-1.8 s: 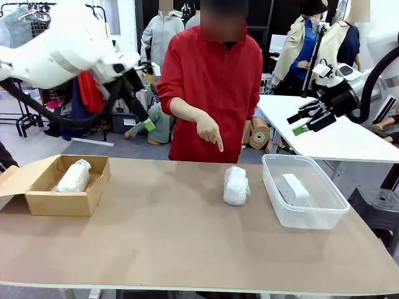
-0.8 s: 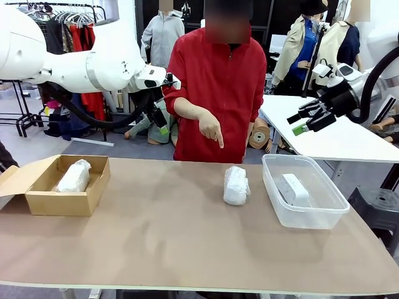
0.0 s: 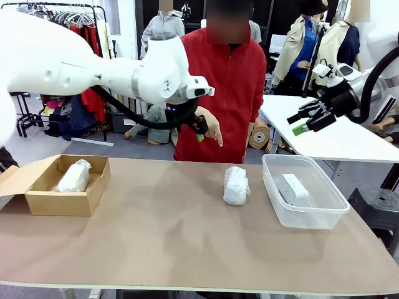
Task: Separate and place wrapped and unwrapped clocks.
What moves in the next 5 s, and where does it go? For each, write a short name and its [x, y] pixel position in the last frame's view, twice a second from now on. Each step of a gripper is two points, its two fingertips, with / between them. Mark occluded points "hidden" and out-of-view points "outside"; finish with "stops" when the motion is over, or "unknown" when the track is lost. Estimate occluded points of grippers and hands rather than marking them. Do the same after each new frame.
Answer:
robot's left gripper: [201, 140]/[182, 132] [229, 148]/[208, 140] [236, 150]/[215, 143] [238, 151]/[216, 144] [247, 160]/[223, 157] [249, 169]/[226, 167] [250, 171]/[227, 170] [248, 176]/[225, 175] [248, 180]/[225, 178] [246, 185]/[223, 182] [242, 188]/[229, 185]

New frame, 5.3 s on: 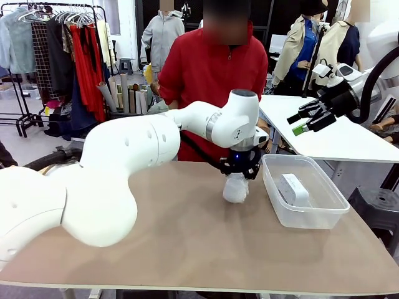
bubble-wrapped clock: [236, 184] [239, 171] [241, 158] [238, 140] [228, 119] [223, 106] [223, 105] [224, 107] [229, 109] [196, 109] [135, 106]
robot's left gripper: [245, 185]/[232, 182] [250, 170]/[235, 167] [256, 160]/[240, 156] [247, 143]/[231, 138] [238, 120]/[221, 113] [234, 102]/[216, 96] [234, 105]/[217, 99] [234, 106]/[216, 99] [251, 108]/[231, 104] [208, 122]/[186, 116] [150, 101]/[128, 95]

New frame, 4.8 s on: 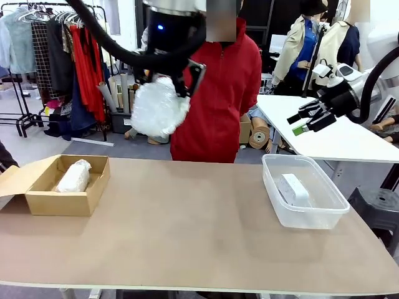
bubble-wrapped clock: [160, 107] [97, 104] [97, 106] [95, 114] [83, 137] [70, 154] [69, 148] [72, 149] [75, 153] [80, 157] [85, 160]
robot's left gripper: [174, 109]/[152, 103] [115, 104]/[91, 97] [113, 104]/[90, 98] [113, 108]/[89, 102] [98, 138]/[77, 136] [77, 157]/[58, 156] [81, 144]/[64, 143] [82, 146]/[65, 144] [84, 150]/[68, 149] [88, 155]/[73, 153] [95, 158]/[81, 157]

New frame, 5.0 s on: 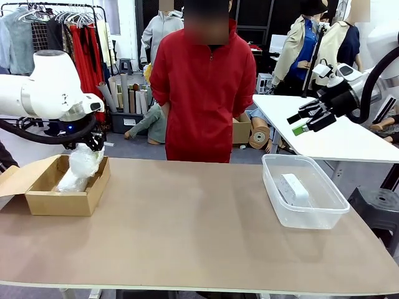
bubble-wrapped clock: [85, 160] [90, 163] [88, 164] [82, 166] [80, 169] [81, 173] [82, 174] [82, 178] stops
bubble-wrapped clock: [74, 178] [74, 178] [74, 178] [69, 178] [66, 178] [65, 178] [64, 178] stops
robot's left gripper: [95, 158]/[81, 157] [98, 160]/[84, 160] [97, 162]/[83, 162] [91, 165]/[77, 165] [88, 167]/[74, 168] [90, 171]/[76, 171] [92, 172]/[77, 172] [95, 172]/[71, 173] [97, 170]/[72, 171] [100, 160]/[74, 161] [100, 158]/[74, 159]

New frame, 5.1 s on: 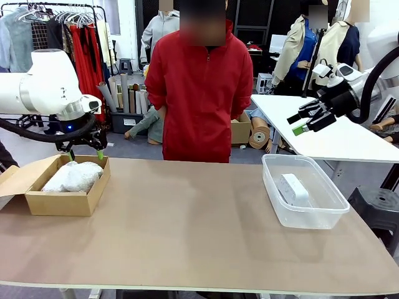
robot's left gripper: [100, 158]/[74, 159] [100, 159]/[74, 160] [102, 159]/[76, 160] [99, 144]/[82, 148] [91, 127]/[89, 121] [97, 123]/[97, 114] [100, 135]/[104, 126] [96, 129]/[107, 115] [103, 114]/[108, 100] [104, 118]/[108, 106] [104, 121]/[108, 109]

